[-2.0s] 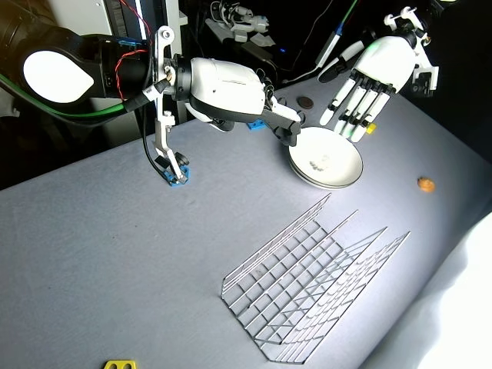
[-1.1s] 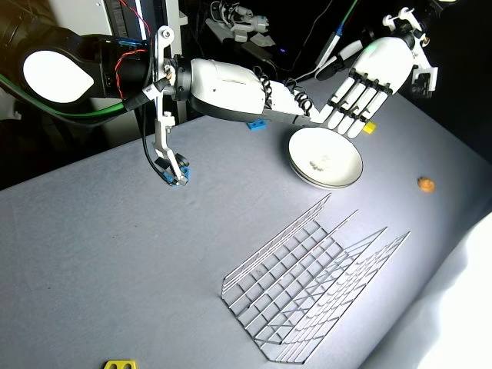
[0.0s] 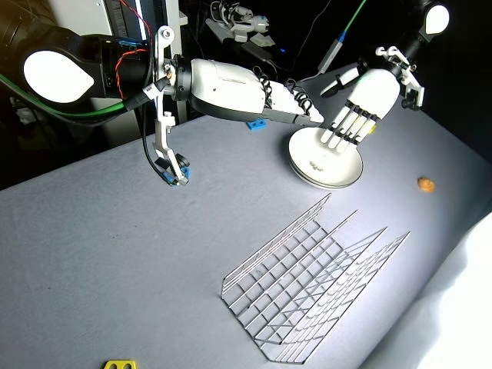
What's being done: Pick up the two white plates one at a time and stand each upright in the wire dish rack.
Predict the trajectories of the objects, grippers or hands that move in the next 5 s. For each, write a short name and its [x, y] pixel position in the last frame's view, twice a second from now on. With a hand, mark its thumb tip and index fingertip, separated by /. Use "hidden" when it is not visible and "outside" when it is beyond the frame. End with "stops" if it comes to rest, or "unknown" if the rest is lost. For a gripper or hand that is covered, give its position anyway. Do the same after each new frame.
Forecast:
white plate: [325, 156] [325, 156] [325, 156] [321, 157] [314, 159] stops
left robot hand: [234, 115]/[320, 118] [234, 115]/[320, 118] [234, 115]/[320, 117] [235, 115]/[319, 116] [239, 125]/[320, 119] [245, 151]/[322, 129] [257, 164]/[328, 137] [273, 168]/[337, 144] [280, 174]/[329, 162] [284, 173]/[326, 166] [287, 167]/[325, 162]
right robot hand: [322, 95]/[323, 141] [327, 100]/[330, 146] [324, 98]/[325, 145] [315, 99]/[316, 145] [304, 101]/[303, 147] [299, 104]/[298, 150] [296, 106]/[296, 151] [296, 107]/[297, 151] [296, 107]/[297, 151] [302, 102]/[304, 147] [313, 94]/[314, 139]

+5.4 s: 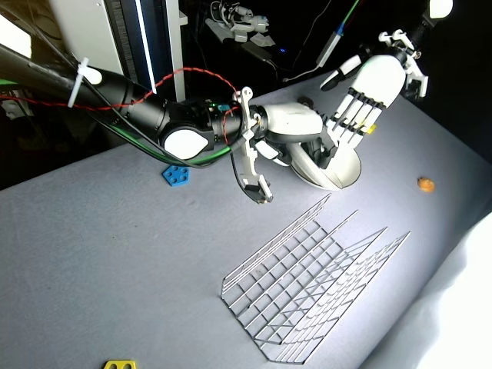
white plate: [314, 159] [308, 145] [315, 124] [321, 112] [322, 137] [321, 185] [322, 229] [313, 262] [320, 266] [323, 272] [318, 283]
left robot hand: [289, 163]/[325, 158] [287, 146]/[326, 141] [296, 121]/[334, 123] [303, 104]/[342, 110] [303, 124]/[346, 129] [302, 165]/[346, 178] [305, 204]/[349, 222] [298, 236]/[339, 260] [305, 239]/[347, 263] [309, 242]/[347, 273] [307, 249]/[341, 286]
right robot hand: [321, 88]/[323, 133] [337, 85]/[346, 130] [337, 89]/[343, 134] [334, 93]/[339, 139] [328, 97]/[335, 144] [325, 99]/[334, 146] stops

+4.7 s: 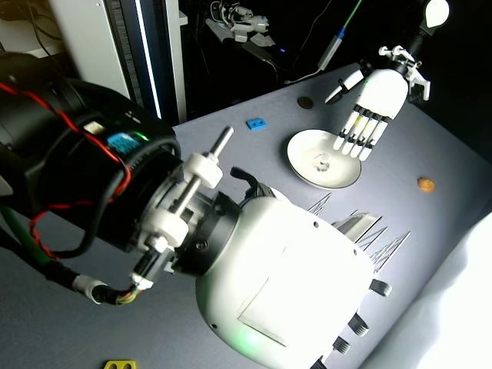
white plate: [324, 275] [316, 285] [310, 290] [309, 290] [310, 289] [310, 289] [309, 289] [309, 289] [309, 289] stops
left robot hand: [309, 244]/[347, 279] [305, 250]/[338, 287] [302, 252]/[332, 290] [303, 252]/[331, 290] [305, 250]/[333, 287] [306, 252]/[333, 287] [307, 252]/[335, 288] [311, 247]/[342, 287] stops

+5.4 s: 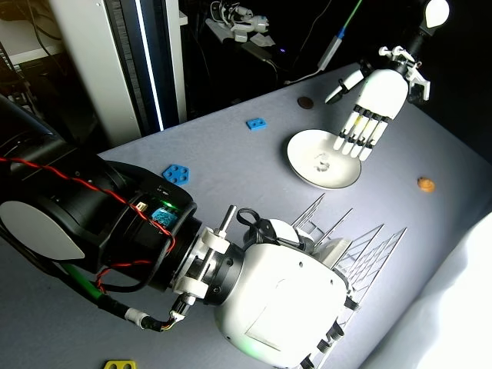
white plate: [307, 294] [305, 297] [305, 301] [306, 304] stops
white plate: [324, 159] [324, 159] [324, 159] [324, 159] [324, 159] [324, 159] [324, 159] [324, 159] hidden hidden [337, 157]
left robot hand: [311, 247]/[339, 285] [309, 251]/[338, 288] [321, 234]/[349, 290] [333, 221]/[362, 295] [339, 219]/[370, 301] [345, 217]/[378, 308] [351, 213]/[389, 309] [356, 174]/[411, 253] [343, 142]/[408, 189] [320, 142]/[386, 167] [305, 148]/[374, 148]

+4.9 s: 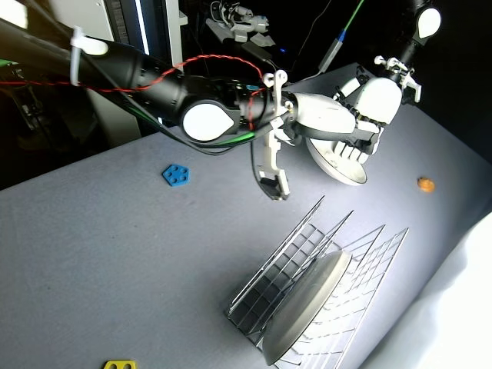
white plate: [336, 157] [337, 157] [337, 157] [337, 156] [337, 156] [328, 155] [318, 154] [313, 146] [324, 128] [324, 145] [321, 181]
left robot hand: [301, 141]/[369, 150] [308, 166]/[371, 146] [309, 171]/[367, 148] [310, 168]/[357, 154] [312, 165]/[345, 161] [305, 159]/[340, 158] [299, 153]/[334, 155] [296, 140]/[333, 146] [307, 113]/[344, 128] [308, 123]/[346, 137] [305, 155]/[344, 169]
right robot hand: [327, 107]/[336, 153] [325, 108]/[336, 153] [324, 108]/[336, 153] [324, 108]/[336, 153] [324, 108]/[337, 153] [331, 97]/[346, 144] [338, 85]/[355, 135] [344, 76]/[363, 128] [350, 72]/[368, 126] stops

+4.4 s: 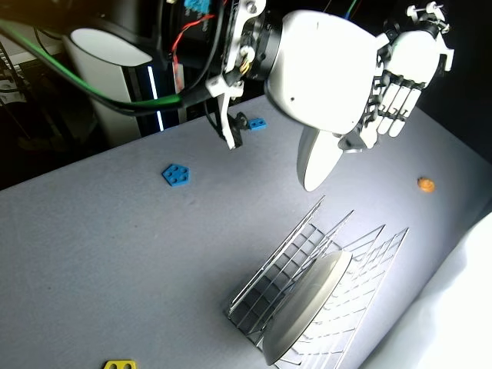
white plate: [307, 307] [307, 307] [307, 307] [307, 307] [307, 309] [307, 311] [303, 314] [302, 314] [301, 315] stops
white plate: [324, 138] [322, 174] [318, 197] [310, 223] [314, 228] [318, 233] stops
left robot hand: [309, 117]/[347, 131] [306, 149]/[344, 163] [302, 169]/[340, 183] [294, 193]/[331, 208] [302, 199]/[339, 219] [308, 205]/[345, 227] [308, 205]/[345, 226] [308, 204]/[347, 224] [308, 202]/[348, 222] [308, 197]/[357, 216] [320, 180]/[384, 200]

